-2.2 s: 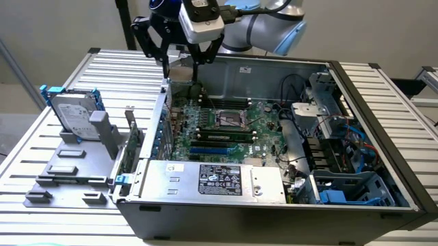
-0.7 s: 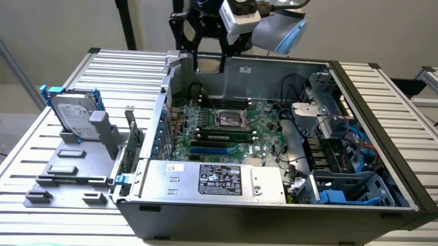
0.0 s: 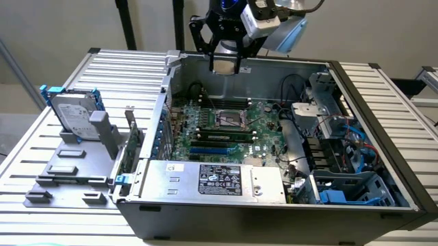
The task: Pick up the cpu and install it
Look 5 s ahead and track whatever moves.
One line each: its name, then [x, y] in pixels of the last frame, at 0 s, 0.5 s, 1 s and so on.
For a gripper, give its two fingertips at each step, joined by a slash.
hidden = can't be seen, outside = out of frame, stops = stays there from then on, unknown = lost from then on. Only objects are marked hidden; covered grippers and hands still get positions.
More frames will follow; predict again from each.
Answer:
square silver CPU: [224, 68] [228, 69] [231, 69] [231, 69] [231, 68] [237, 70] [240, 70] stops
gripper: [235, 72]/[213, 70] [240, 72]/[219, 71] [241, 73]/[220, 71] [240, 72]/[220, 70] [239, 72]/[220, 71] [246, 74]/[227, 72] [249, 74]/[230, 73] stops

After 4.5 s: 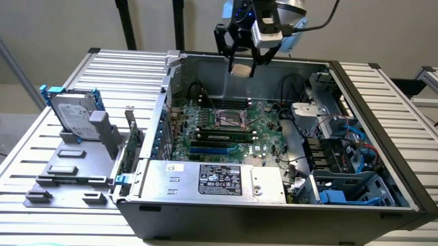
gripper: [250, 76]/[231, 71] [250, 76]/[232, 71] [250, 77]/[233, 71] [251, 78]/[234, 71] [251, 79]/[234, 71] [250, 80]/[235, 71] [250, 81]/[236, 72] [250, 82]/[237, 72] [249, 83]/[238, 73] stops

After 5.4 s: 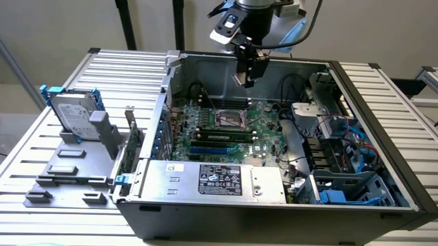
square silver CPU: [244, 79] [244, 80] [245, 81] [245, 82] [245, 83] [244, 85] [240, 87] [238, 90] [238, 92] [237, 95] [237, 97]
gripper: [248, 87]/[240, 76] [247, 88]/[241, 77] [246, 89]/[242, 78] [245, 91]/[243, 79] [244, 92]/[244, 80] [243, 92]/[243, 81] [240, 94]/[240, 83] [237, 97]/[237, 85] [236, 100]/[236, 88] [235, 102]/[236, 90] [235, 104]/[235, 92]

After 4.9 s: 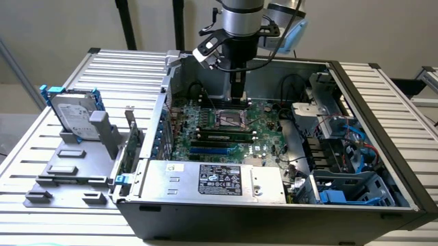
square silver CPU: [237, 96] [236, 98] [235, 101] [234, 104] [233, 107] [233, 109] [232, 112] [232, 114] stops
gripper: [235, 104]/[235, 92] [234, 106]/[234, 94] [233, 108]/[233, 96] [233, 111]/[233, 99] [233, 114]/[233, 102] [232, 117]/[232, 104] [232, 119]/[231, 107] [231, 122]/[231, 109] stops

